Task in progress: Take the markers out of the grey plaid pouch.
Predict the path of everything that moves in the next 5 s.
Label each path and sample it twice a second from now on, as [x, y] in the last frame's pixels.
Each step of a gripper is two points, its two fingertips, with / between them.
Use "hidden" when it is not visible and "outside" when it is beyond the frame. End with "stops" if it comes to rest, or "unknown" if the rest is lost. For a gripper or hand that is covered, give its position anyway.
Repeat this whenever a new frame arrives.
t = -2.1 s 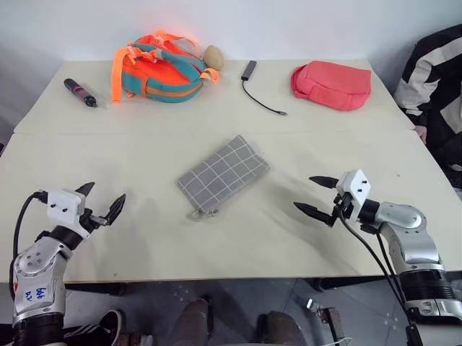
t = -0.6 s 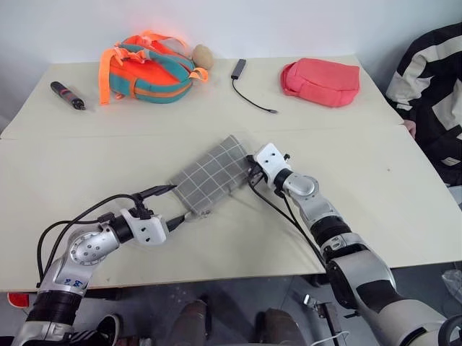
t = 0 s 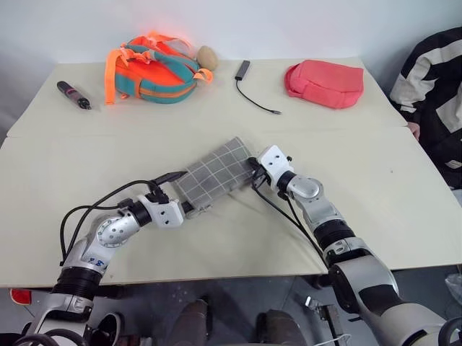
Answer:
grey plaid pouch: [219, 174] [216, 167] [226, 167] [239, 171] [242, 173] [242, 172] [244, 172] [247, 172] [244, 175] [236, 179] [228, 183]
left gripper: [188, 172]/[200, 203] [189, 182]/[187, 190] [199, 185]/[197, 192] [211, 186]/[208, 192] [214, 187]/[211, 194] [214, 188]/[211, 194] [216, 185]/[213, 192] [219, 184]/[216, 191] [215, 187]/[212, 194] [207, 193]/[204, 200] [198, 199]/[195, 205]
right gripper: [248, 159]/[246, 167] [249, 158]/[248, 167] [254, 188]/[242, 206] [235, 202]/[220, 218] [230, 202]/[218, 210] [229, 205]/[221, 211] [227, 204]/[217, 214] [223, 201]/[215, 209] [232, 202]/[229, 205] [254, 200]/[251, 203] [275, 198]/[272, 201]

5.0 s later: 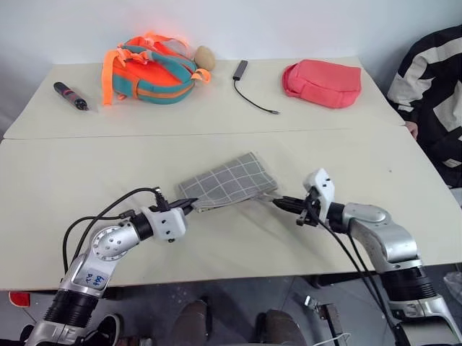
grey plaid pouch: [228, 183] [226, 183] [229, 181] [238, 177] [244, 179] [246, 179] [251, 180] [258, 184] [266, 190] [273, 195] [273, 192]
left gripper: [198, 199]/[195, 205] [194, 198]/[192, 204] [195, 193]/[193, 199] [199, 185]/[199, 190] [206, 186]/[206, 191] [208, 187]/[208, 191] [211, 186]/[212, 192] [218, 188]/[220, 194] [227, 192]/[230, 198] [235, 197]/[238, 202] [236, 199]/[239, 204]
right gripper: [275, 198]/[272, 201] [284, 194]/[280, 199] [286, 180]/[281, 185] [282, 146]/[279, 149] [253, 177]/[251, 180] [248, 184]/[247, 187] [247, 182]/[246, 186] [250, 183]/[250, 189] [255, 187]/[255, 195] [257, 190]/[257, 199] [251, 192]/[251, 197]

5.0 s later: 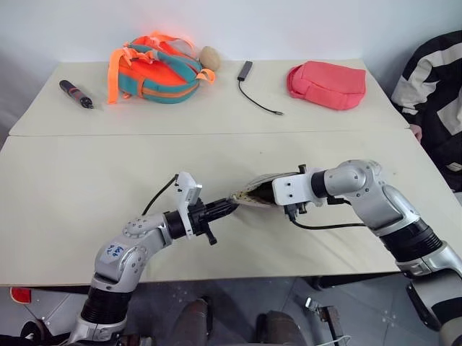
grey plaid pouch: [273, 192] [271, 187] [265, 177] [264, 173] [264, 174] [264, 174] [264, 174] [266, 177] [270, 190] stops
green highlighter: hidden [260, 191] [266, 156] [331, 124] hidden [311, 160] hidden hidden [312, 162] stops
left gripper: [236, 199]/[239, 204] [233, 195]/[236, 200] [227, 184]/[230, 187] [222, 183]/[225, 186] [224, 185]/[227, 188] [224, 184]/[227, 189] [225, 184]/[228, 187] [228, 186]/[231, 189] [236, 196]/[238, 199] [239, 198]/[242, 202] [244, 201]/[246, 206]
right gripper: [251, 192]/[251, 197] [251, 187]/[251, 193] [271, 152]/[270, 164] [336, 127]/[332, 133] [310, 156]/[306, 167] [320, 118]/[312, 137] [265, 154]/[267, 172] [262, 171]/[262, 178] [260, 187]/[262, 197] [258, 186]/[261, 201] [254, 188]/[258, 201]

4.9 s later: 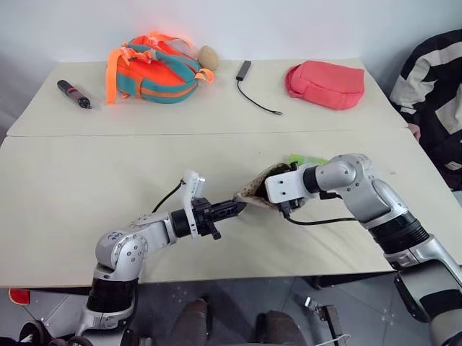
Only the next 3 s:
grey plaid pouch: [270, 189] [269, 187] [269, 185] [267, 180] [252, 171] [218, 151] [184, 131]
black marker with red end: hidden hidden hidden hidden [275, 176] [283, 168] [292, 161]
left gripper: [244, 201]/[246, 205] [243, 202]/[245, 206] [238, 199]/[241, 203] [230, 189]/[234, 194] [214, 176]/[218, 180] [183, 159]/[186, 163] [152, 142]/[155, 146]
right gripper: [255, 187]/[259, 202] [252, 190]/[256, 199] [254, 189]/[255, 194] [264, 179]/[265, 185] [279, 172]/[279, 179] [288, 165]/[287, 173] [297, 157]/[295, 167]

